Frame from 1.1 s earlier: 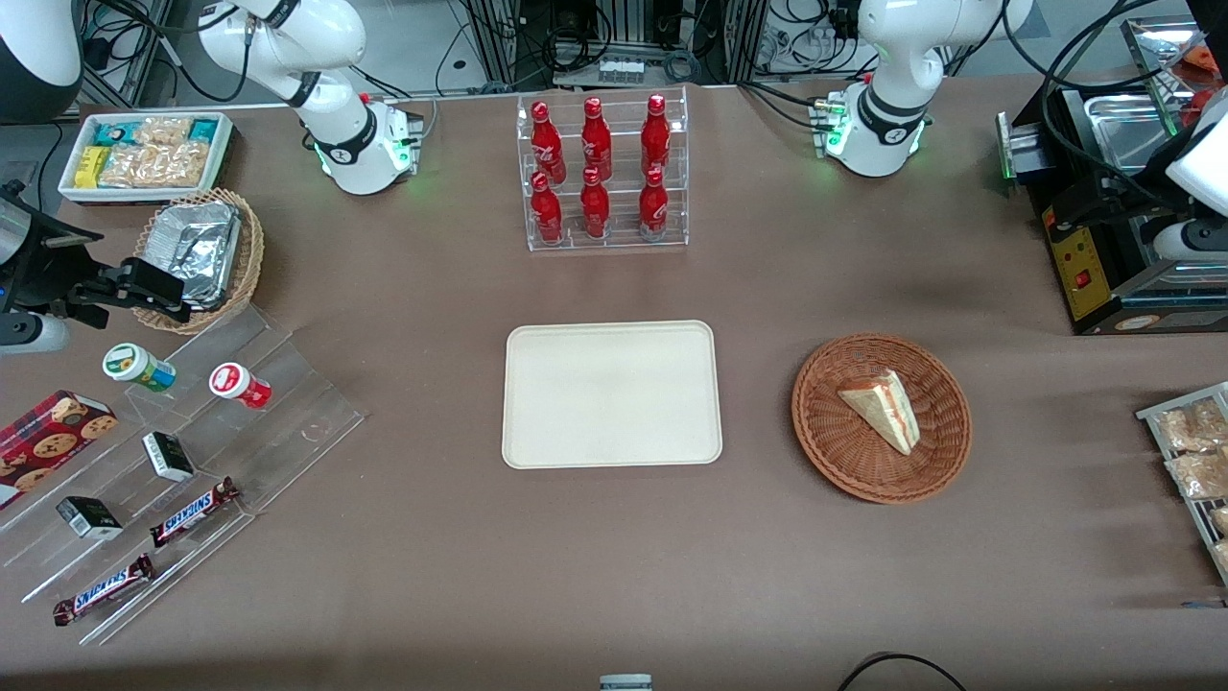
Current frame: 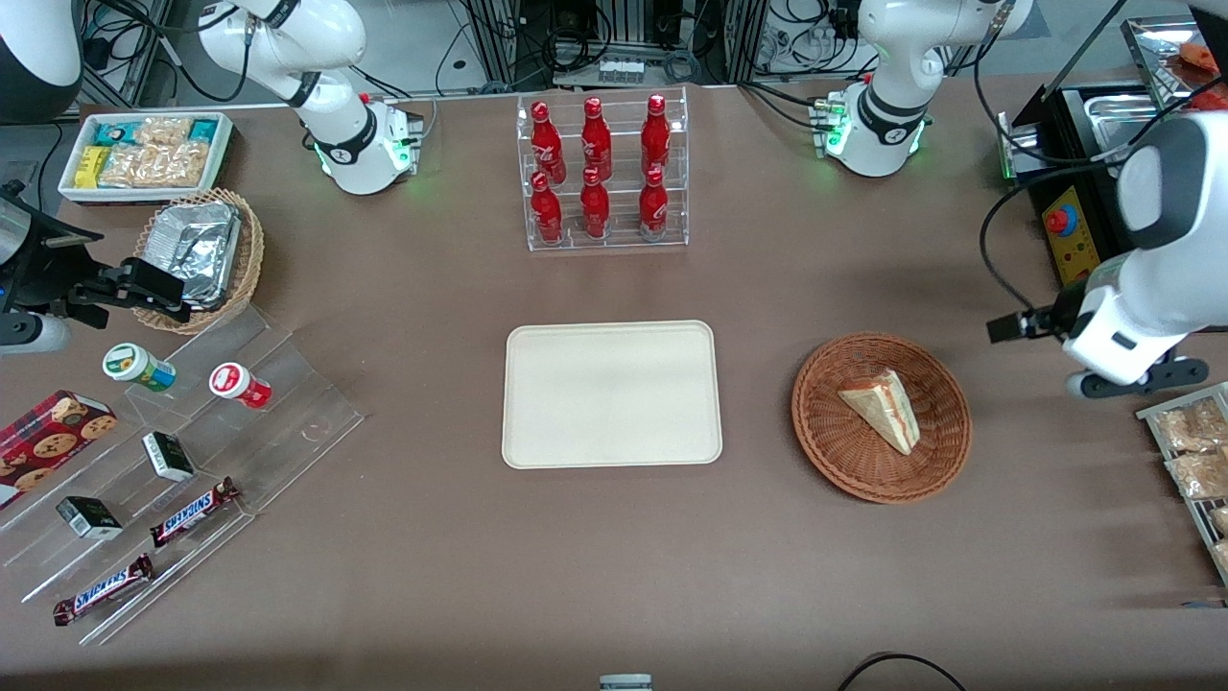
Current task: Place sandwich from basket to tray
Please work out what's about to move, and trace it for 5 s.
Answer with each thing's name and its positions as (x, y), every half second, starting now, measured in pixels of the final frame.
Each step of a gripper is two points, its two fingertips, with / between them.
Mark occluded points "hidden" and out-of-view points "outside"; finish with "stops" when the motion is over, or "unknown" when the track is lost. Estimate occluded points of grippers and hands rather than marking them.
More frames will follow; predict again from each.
triangular wrapped sandwich: (885, 407) (885, 407) (885, 407) (885, 407) (885, 407) (885, 407) (889, 404) (865, 395) (780, 384) (713, 381) (659, 379)
gripper: (995, 336)/(1062, 323) (947, 400)/(992, 369) (896, 417)/(934, 382) (882, 417)/(920, 382) (873, 415)/(909, 380) (875, 406)/(892, 388) (890, 393)/(897, 385) (872, 382)/(881, 375) (760, 362)/(771, 358) (693, 360)/(704, 359) (655, 354)/(666, 353)

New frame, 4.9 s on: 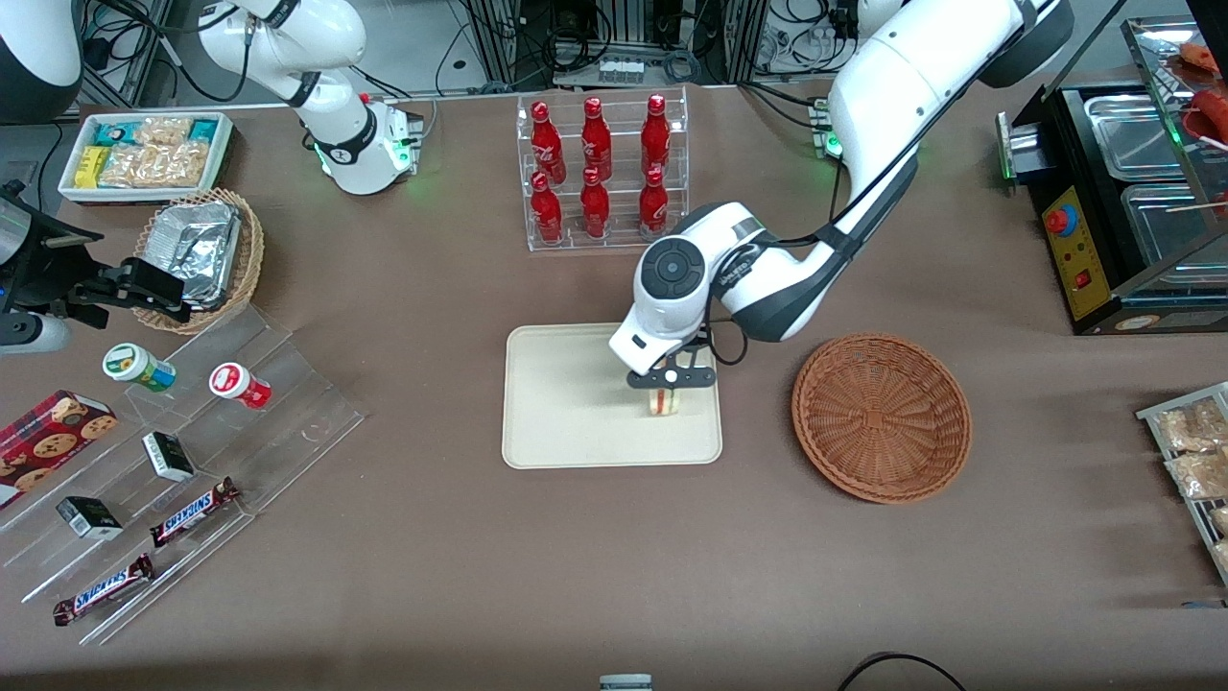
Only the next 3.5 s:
gripper: (662, 354)/(672, 354) (651, 358)/(661, 358) (650, 368)/(659, 367) (636, 375)/(680, 369) (714, 348)/(774, 323) (865, 285)/(936, 262) (966, 251)/(1046, 241) (1075, 202)/(1159, 202)

